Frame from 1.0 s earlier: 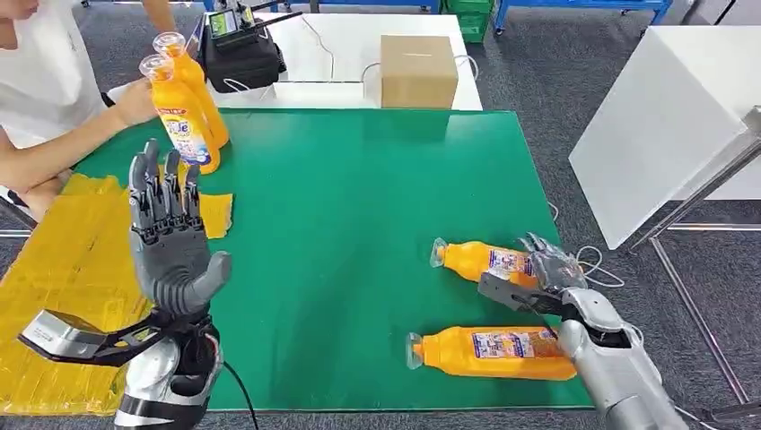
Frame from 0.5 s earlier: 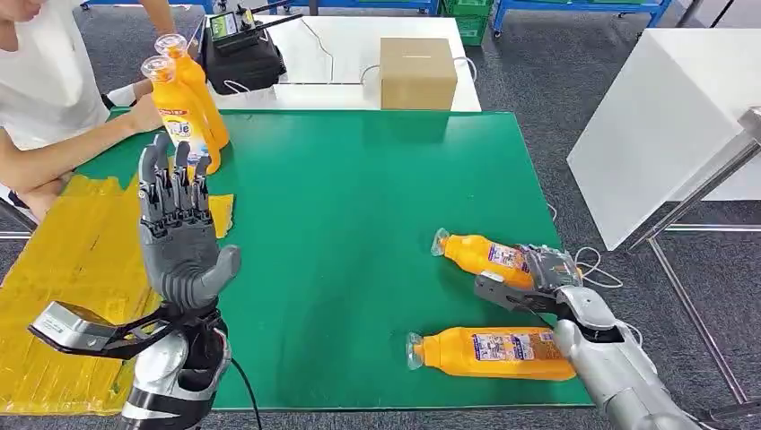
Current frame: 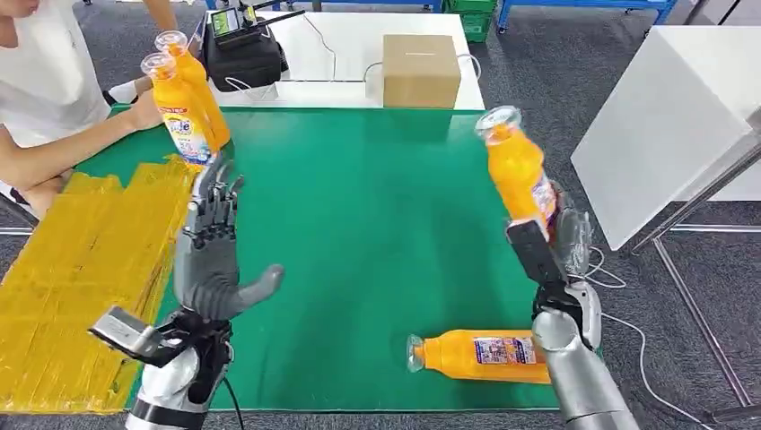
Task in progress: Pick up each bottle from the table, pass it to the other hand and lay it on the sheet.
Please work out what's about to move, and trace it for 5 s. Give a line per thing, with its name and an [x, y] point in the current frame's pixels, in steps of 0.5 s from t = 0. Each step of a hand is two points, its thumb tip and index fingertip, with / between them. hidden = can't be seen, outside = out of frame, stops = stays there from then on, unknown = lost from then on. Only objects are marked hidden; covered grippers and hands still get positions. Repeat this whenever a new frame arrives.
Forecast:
orange detergent bottle: [523, 179] [457, 175] [394, 176] [345, 195] [295, 214] [247, 220] [206, 200] [163, 233] [120, 266] [115, 280] [134, 282]
left robot hand: [279, 270]/[240, 178] [317, 270]/[289, 176] [345, 266]/[326, 174] [333, 245]/[313, 171] [321, 225]/[301, 167] [268, 213]/[244, 171] [235, 184]/[196, 150] [201, 226]/[184, 188] [166, 268]/[172, 227] [163, 285]/[178, 240] [182, 285]/[195, 237]
right robot hand: [514, 222]/[552, 188] [443, 221]/[486, 184] [379, 225]/[423, 183] [340, 244]/[374, 195] [302, 264]/[325, 207] [271, 272]/[285, 207] [325, 257]/[372, 179] [396, 251]/[461, 184] [468, 246]/[550, 188] [492, 244]/[579, 190] [483, 244]/[568, 189]

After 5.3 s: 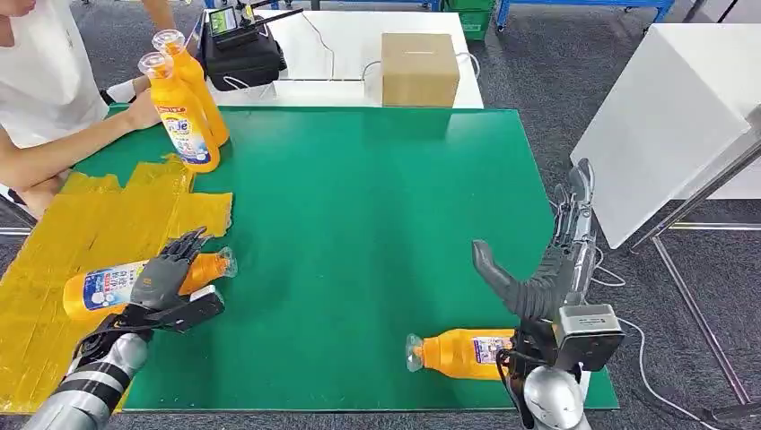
orange detergent bottle: [145, 283] [145, 283] [149, 264] [154, 220] [157, 157] [160, 94] [162, 69] stops
orange detergent bottle: [498, 354] [498, 354] [498, 354] [498, 354] [498, 354] [498, 354] [498, 354] [495, 325] [498, 315] [503, 243] [461, 191]
left robot hand: [193, 285]/[206, 235] [184, 270]/[157, 194] [189, 281]/[144, 197] [207, 299]/[161, 217] [230, 302]/[190, 220] [252, 304]/[218, 223] [265, 304]/[233, 224] [273, 302]/[245, 222] [279, 298]/[253, 219] [313, 303]/[295, 227] [348, 301]/[338, 229]
right robot hand: [478, 244]/[561, 189] [460, 259]/[549, 185] [461, 310]/[513, 229] [477, 359]/[489, 282] [499, 369]/[504, 301] [522, 379]/[519, 319] [514, 380]/[512, 316] [504, 357]/[503, 299] [506, 348]/[505, 296] [496, 286]/[522, 240] [447, 243]/[489, 200]
human hand: [156, 87]/[172, 99] [132, 119]/[146, 138] [114, 180]/[113, 211] [111, 207]/[101, 244] [127, 154]/[127, 181] [143, 102]/[154, 118] [150, 82]/[166, 94] [154, 91]/[169, 100] stops

